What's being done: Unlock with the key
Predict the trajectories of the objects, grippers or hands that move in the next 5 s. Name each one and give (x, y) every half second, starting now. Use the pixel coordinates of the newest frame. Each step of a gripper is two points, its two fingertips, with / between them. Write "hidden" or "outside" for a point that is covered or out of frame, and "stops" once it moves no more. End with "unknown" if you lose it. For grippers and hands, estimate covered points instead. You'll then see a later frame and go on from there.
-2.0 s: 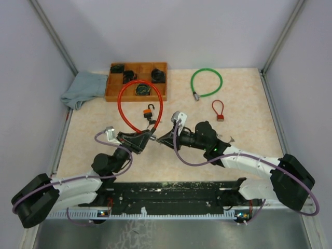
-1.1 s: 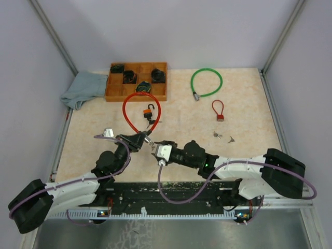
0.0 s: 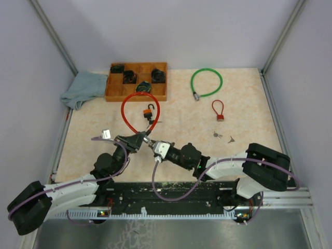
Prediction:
red cable lock: (141, 115) (137, 112) (136, 109) (137, 108) (143, 109) (145, 109) (143, 109) (143, 116) (143, 123) (147, 129) (149, 132)
silver key set: (151, 144) (153, 142) (154, 142) (153, 142) (155, 146) (154, 145) (155, 146) (164, 148) (173, 150) (182, 147) (185, 146)
robot's left gripper: (144, 132)/(145, 132) (144, 130)/(145, 131) (143, 129)/(145, 130) (143, 129)/(145, 130) (146, 131)/(148, 132) (145, 130)/(147, 131) (145, 129)/(146, 131) (125, 120)/(127, 120) (134, 132)/(137, 132) (136, 139)/(139, 137) (139, 143)/(141, 142)
robot's right gripper: (149, 143)/(151, 140) (152, 138)/(153, 136) (154, 137)/(154, 137) (155, 141)/(156, 136) (152, 143)/(152, 139) (152, 143)/(152, 143) (153, 143)/(153, 143) (160, 157)/(160, 157) (172, 147)/(172, 147) (186, 145)/(186, 145) (193, 138)/(199, 137)

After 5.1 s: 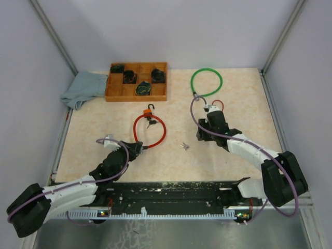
red cable lock: (149, 133) (150, 133) (150, 134) (150, 137) (151, 139) stops
silver key set: hidden (218, 136) (217, 139) (215, 140) (214, 141) (214, 141) (211, 142) (201, 141) (187, 137) (173, 134) (170, 133)
robot's left gripper: (139, 143)/(141, 142) (139, 143)/(141, 141) (139, 143)/(141, 142) (140, 147)/(142, 146) (144, 155)/(146, 153) (142, 156)/(147, 151) (133, 153)/(144, 147) (144, 140)/(156, 138) (157, 133)/(166, 135) (166, 133)/(170, 135) (168, 133)/(171, 134)
robot's right gripper: (198, 135)/(205, 134) (208, 129)/(216, 129) (205, 134)/(214, 134) (209, 137)/(219, 137) (213, 137)/(221, 139) (215, 137)/(218, 138) (214, 138)/(215, 138) (199, 128)/(200, 128) (183, 128)/(183, 128) (172, 128)/(172, 127) (169, 127)/(169, 126)

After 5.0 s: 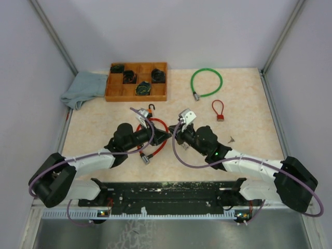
silver key set: (170, 133) (169, 133) (169, 130) (169, 136) (170, 139) (170, 141) (169, 142) (169, 142) (168, 142) (168, 143) (169, 145)
robot's left gripper: (168, 133)/(171, 134) (170, 132)/(171, 133) (169, 131)/(169, 131) (168, 135)/(168, 135) (169, 137)/(169, 137) (169, 140)/(169, 140) (168, 138)/(168, 140) (167, 137)/(167, 137) (165, 136)/(165, 136) (166, 140)/(166, 140) (168, 141)/(168, 141)
robot's right gripper: (168, 127)/(169, 127) (166, 127)/(167, 127) (167, 126)/(171, 123) (171, 134)/(173, 129) (169, 138)/(169, 136) (169, 139)/(169, 139) (169, 140)/(169, 140) (169, 138)/(169, 138) (169, 140)/(169, 137) (170, 143)/(171, 137) (169, 143)/(169, 140)

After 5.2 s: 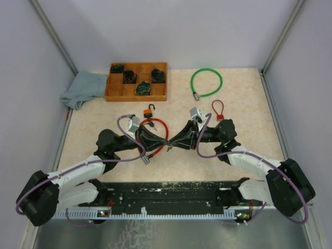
red cable lock: (152, 139) (152, 139) (152, 139) (152, 139) (152, 139) (152, 139) (152, 138) (154, 135) (157, 130) (160, 129) (161, 128)
silver key set: (169, 146) (169, 146) (170, 144) (174, 144) (176, 146) (176, 146) (175, 148) (168, 153) (162, 154) stops
robot's left gripper: (168, 141)/(168, 141) (168, 141)/(168, 141) (162, 128)/(165, 134) (147, 139)/(155, 138) (138, 156)/(149, 153) (139, 157)/(147, 154) (142, 158)/(146, 156) (142, 156)/(146, 154) (146, 144)/(149, 142) (151, 145)/(153, 142) (154, 145)/(156, 142)
robot's right gripper: (169, 143)/(169, 141) (169, 142)/(169, 142) (170, 141)/(170, 141) (176, 144)/(176, 144) (178, 144)/(178, 144) (178, 145)/(178, 145) (178, 145)/(178, 145) (173, 150)/(173, 150) (163, 153)/(163, 153) (161, 156)/(161, 156) (163, 156)/(163, 156)

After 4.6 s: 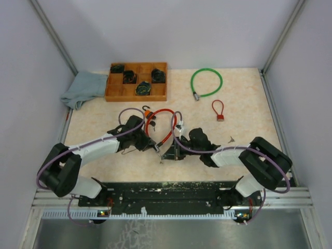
silver key set: (161, 158) (163, 156) (163, 155) (163, 154) (163, 153) (163, 153) (162, 148) (162, 148) (161, 148) (158, 146) (156, 148)
robot's left gripper: (152, 145)/(154, 142) (154, 144)/(156, 142) (155, 144)/(157, 142) (156, 145)/(158, 143) (157, 147)/(159, 145) (155, 151)/(159, 146) (150, 155)/(156, 144) (153, 145)/(157, 135) (159, 140)/(160, 137) (155, 136)/(156, 134) (152, 138)/(154, 135)
robot's right gripper: (162, 157)/(162, 157) (163, 155)/(163, 155) (164, 154)/(164, 154) (164, 153)/(164, 153) (164, 154)/(164, 154) (164, 150)/(164, 150) (162, 145)/(162, 145) (162, 145)/(162, 145) (162, 146)/(162, 146) (159, 143)/(159, 143) (160, 142)/(164, 137)

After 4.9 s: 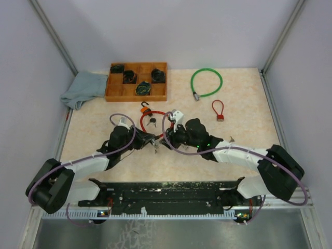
red cable lock: (156, 127) (156, 127) (156, 127) (156, 127) (155, 127) (152, 127) (157, 129) (158, 130) (156, 126) (152, 120) (149, 115)
silver key set: (156, 148) (156, 148) (156, 148) (156, 146) (156, 146) (156, 147) (155, 149) (155, 150) (150, 146) (144, 140) (139, 135)
robot's left gripper: (152, 138)/(154, 135) (152, 138)/(154, 136) (152, 139)/(154, 136) (153, 139)/(155, 136) (153, 139)/(154, 136) (152, 137)/(153, 135) (154, 141)/(155, 139) (154, 142)/(156, 139) (155, 142)/(156, 140) (145, 127)/(147, 125) (131, 125)/(133, 123)
robot's right gripper: (159, 141)/(163, 138) (160, 157)/(162, 148) (157, 150)/(157, 145) (156, 147)/(156, 145) (156, 145)/(156, 145) (155, 145)/(156, 145) (160, 144)/(164, 138) (164, 148)/(166, 139) (162, 149)/(162, 142) (167, 144)/(168, 136) (172, 141)/(176, 133)

